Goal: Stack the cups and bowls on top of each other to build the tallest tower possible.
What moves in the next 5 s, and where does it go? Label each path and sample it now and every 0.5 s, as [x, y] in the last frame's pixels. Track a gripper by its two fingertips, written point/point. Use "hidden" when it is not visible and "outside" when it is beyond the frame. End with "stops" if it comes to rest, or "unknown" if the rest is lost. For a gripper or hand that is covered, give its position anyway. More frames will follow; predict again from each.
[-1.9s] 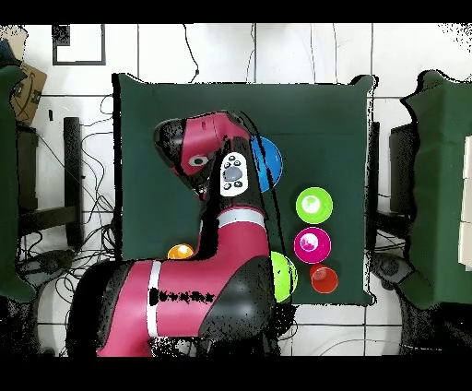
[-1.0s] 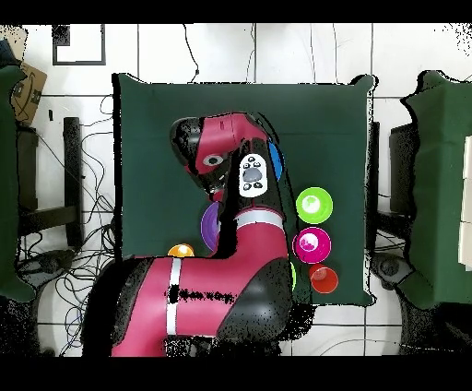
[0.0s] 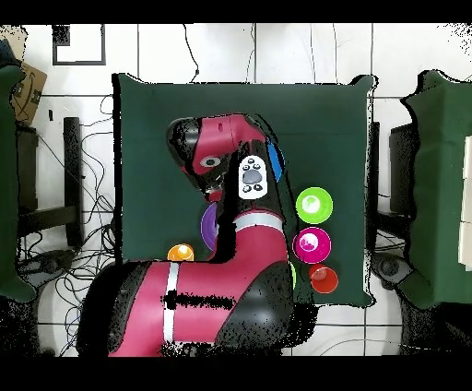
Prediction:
gripper: [221, 207]/[216, 196] [215, 207]/[211, 197] [211, 207]/[206, 197] [210, 205]/[205, 195] [211, 207]/[207, 196] [211, 208]/[208, 197] [209, 209]/[206, 198] stops

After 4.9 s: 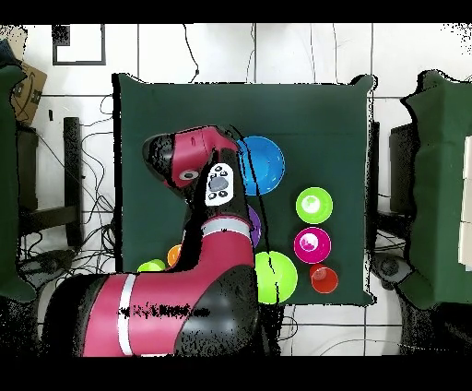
purple bowl: [231, 226] [231, 226] [231, 226] [231, 226] [231, 226] [231, 226] [231, 226] [231, 226] hidden [226, 235] [225, 235]
gripper: [209, 213]/[206, 202] [210, 214]/[207, 203] [212, 215]/[209, 204] [213, 215]/[210, 204] [214, 218]/[210, 207] [214, 222]/[211, 212] [215, 224]/[211, 214] [215, 224]/[212, 214] [215, 221]/[214, 218] [215, 221]/[215, 221] [216, 222]/[216, 222]

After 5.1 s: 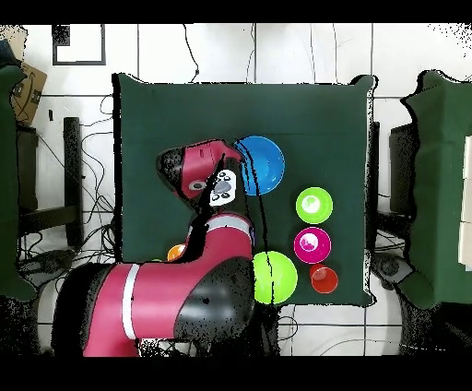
purple bowl: [225, 235] [225, 236] [226, 238] [231, 238] [230, 242] [226, 247] hidden [226, 194] [229, 170] [235, 140] [236, 130]
gripper: [217, 221]/[217, 221] [218, 218]/[218, 218] [222, 211]/[222, 211] [230, 210]/[230, 210] [231, 219]/[231, 219] [229, 224]/[229, 224] [229, 207]/[229, 207] [232, 178]/[232, 178] [232, 136]/[232, 136] [244, 97]/[244, 97] [247, 92]/[247, 92]

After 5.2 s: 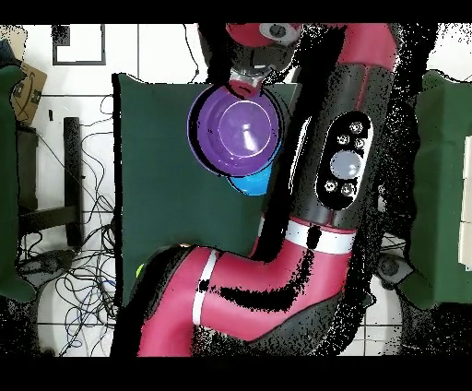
purple bowl: [235, 130] [234, 122] [233, 111] [230, 108] [235, 107] [242, 105] [246, 107] [247, 110] [251, 112] [256, 116] [263, 120]
gripper: [246, 94]/[246, 94] [249, 86]/[249, 86] [248, 75]/[248, 75] [241, 75]/[241, 75] [251, 75]/[251, 75] [259, 75]/[259, 75] [264, 78]/[264, 78] [264, 80]/[264, 80] [268, 84]/[268, 84] [273, 89]/[273, 89] [280, 93]/[280, 93]

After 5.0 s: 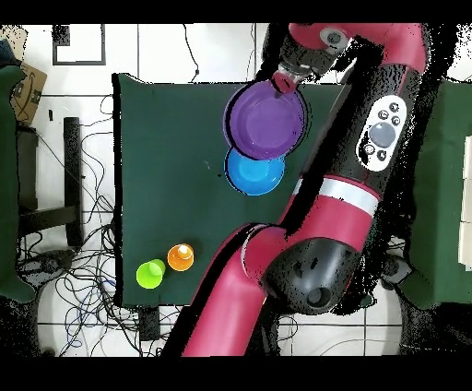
purple bowl: [263, 120] [265, 125] [270, 134] [267, 134] [267, 139] [272, 149] [272, 152] [264, 151] [264, 151] [270, 154] [274, 158]
gripper: [279, 93]/[279, 93] [280, 100]/[280, 100] [284, 110]/[284, 110] [282, 109]/[282, 109] [280, 115]/[280, 115] [286, 126]/[286, 126] [284, 129]/[284, 129] [273, 126]/[273, 126] [271, 125]/[271, 125] [280, 129]/[280, 129] [286, 134]/[286, 134]

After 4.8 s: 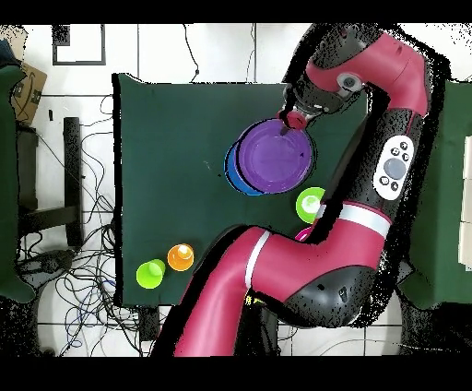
purple bowl: [274, 156] [274, 159] [269, 157] [268, 156] [268, 157] [265, 159] [264, 159] [263, 159] [262, 159] [259, 163] [259, 167]
gripper: [284, 131]/[284, 131] [284, 134]/[284, 134] [277, 133]/[277, 133] [276, 130]/[276, 130] [279, 132]/[279, 132] [277, 135]/[277, 135] [274, 134]/[274, 134] [275, 134]/[275, 134] [275, 134]/[275, 134] [271, 139]/[271, 139] [270, 143]/[270, 143]

